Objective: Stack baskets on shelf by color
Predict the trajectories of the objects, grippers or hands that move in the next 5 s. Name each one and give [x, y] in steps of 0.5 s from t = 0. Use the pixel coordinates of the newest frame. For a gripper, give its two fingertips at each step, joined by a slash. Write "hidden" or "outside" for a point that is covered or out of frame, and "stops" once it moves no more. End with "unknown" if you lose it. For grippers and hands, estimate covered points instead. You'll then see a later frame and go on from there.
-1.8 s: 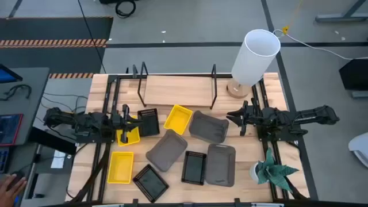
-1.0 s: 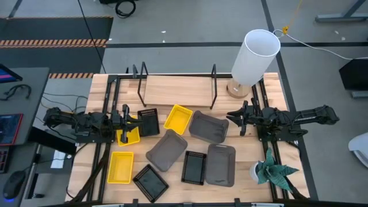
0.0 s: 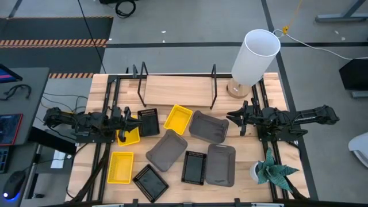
yellow basket: [121, 167] [121, 167] [121, 167] [121, 167] [121, 167] [121, 167] [121, 167] [121, 167] [121, 167] [118, 166] [121, 157]
robot's left gripper: [143, 122]/[143, 123] [142, 125]/[142, 126] [141, 142]/[141, 142] [131, 153]/[131, 154] [125, 182]/[125, 183] [122, 187]/[122, 188] [123, 182]/[123, 184] [122, 180]/[122, 188] [120, 180]/[120, 184] [119, 181]/[119, 181] [121, 173]/[121, 173]

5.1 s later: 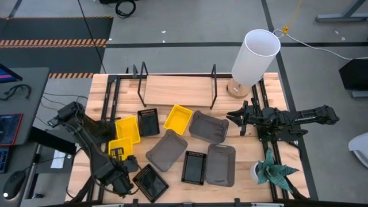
yellow basket: [121, 155] [122, 139] [124, 131] stops
yellow basket: [178, 119] [178, 119] [178, 119] [178, 119] [178, 119] [178, 119] [178, 119] [178, 119] [178, 119] [175, 116] [166, 113]
robot's left gripper: [124, 169]/[124, 169] [125, 151]/[125, 151] [126, 143]/[126, 143] [126, 142]/[127, 146] [141, 137]/[143, 142] [162, 126]/[163, 130] [168, 124]/[167, 128] [169, 128]/[168, 132] [169, 128]/[168, 132] [167, 128]/[167, 128] [165, 121]/[165, 122]

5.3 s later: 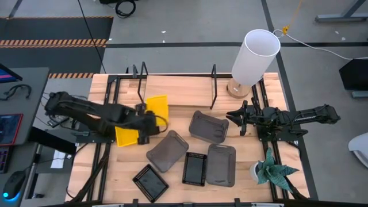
yellow basket: [127, 132] [127, 132] [127, 132] [127, 132] [126, 132] [126, 132] [127, 131] [133, 124] [150, 111] [156, 99] [154, 90]
yellow basket: [127, 132] [127, 132] [127, 132] [127, 132] [127, 132] [126, 132] [127, 131] [134, 125] [150, 112] [156, 100] [154, 90]
yellow basket: [158, 111] [138, 120] [126, 127] [126, 130] [126, 131] [126, 132] [127, 131] [133, 124] [150, 110] [156, 98] [154, 89]
robot's left gripper: [152, 126]/[152, 126] [132, 139]/[132, 139] [123, 141]/[123, 142] [122, 143]/[123, 146] [126, 143]/[128, 149] [128, 145]/[129, 148] [127, 145]/[127, 146] [134, 138]/[134, 139] [149, 124]/[149, 124] [155, 110]/[155, 111] [153, 101]/[153, 102]

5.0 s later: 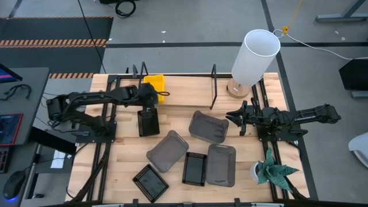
grey basket: [167, 151] [167, 151] [167, 151] [167, 151] [167, 151] [165, 149] [164, 147] [163, 147] [164, 147] [166, 143] [175, 133]
black mesh basket: [148, 122] [148, 122] [148, 122] [148, 122] [148, 122] [144, 121] [141, 119] [138, 118] stops
black mesh basket: [151, 183] [151, 183] [151, 183] [151, 183] [151, 183] [154, 182] [157, 181] [159, 181] stops
robot's left gripper: [153, 101]/[154, 102] [152, 99]/[152, 103] [158, 97]/[158, 104] [165, 122]/[164, 129] [160, 154]/[158, 161] [156, 163]/[153, 170] [156, 163]/[154, 166] [156, 166]/[155, 168] [158, 163]/[156, 167] [156, 160]/[156, 160] [160, 144]/[160, 144]

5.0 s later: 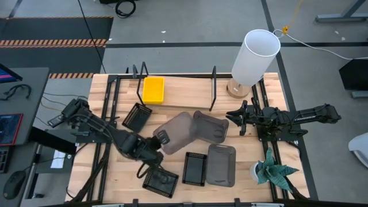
grey basket: [176, 133] [194, 127] [205, 126] [202, 133] [195, 139] stops
grey basket: [209, 127] [209, 127] [208, 128] [202, 133] [195, 139] stops
grey basket: [221, 165] [221, 165] [221, 165] [221, 167] [222, 172] stops
robot's left gripper: [161, 142]/[161, 142] [178, 128]/[178, 128] [188, 124]/[188, 124] [183, 131]/[183, 131] [176, 138]/[175, 138] [177, 140]/[171, 141] [177, 135]/[172, 137] [178, 137]/[176, 138] [195, 146]/[193, 150] [189, 153]/[187, 157] [171, 146]/[171, 148]

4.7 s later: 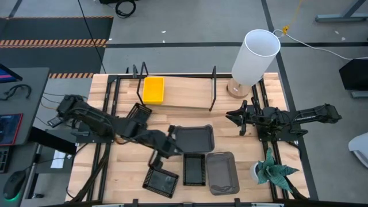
grey basket: [223, 173] [223, 173] [223, 173] [223, 173] [223, 173] [223, 173] [223, 173] [223, 173] [224, 170] [221, 164] [204, 146]
robot's left gripper: [182, 151]/[181, 153] [165, 142]/[164, 143] [152, 135]/[151, 137] [144, 131]/[144, 133] [143, 134]/[142, 135] [143, 131]/[143, 132] [143, 129]/[143, 131] [144, 129]/[143, 131] [144, 130]/[143, 131] [144, 130]/[143, 132] [143, 135]/[143, 136]
robot's right gripper: [225, 116]/[225, 113] [229, 110]/[229, 107] [220, 129]/[220, 126] [220, 149]/[220, 146] [231, 167]/[230, 166] [239, 176]/[237, 173] [240, 174]/[236, 171] [237, 174]/[233, 172] [235, 175]/[235, 175] [234, 177]/[234, 177] [210, 158]/[210, 158]

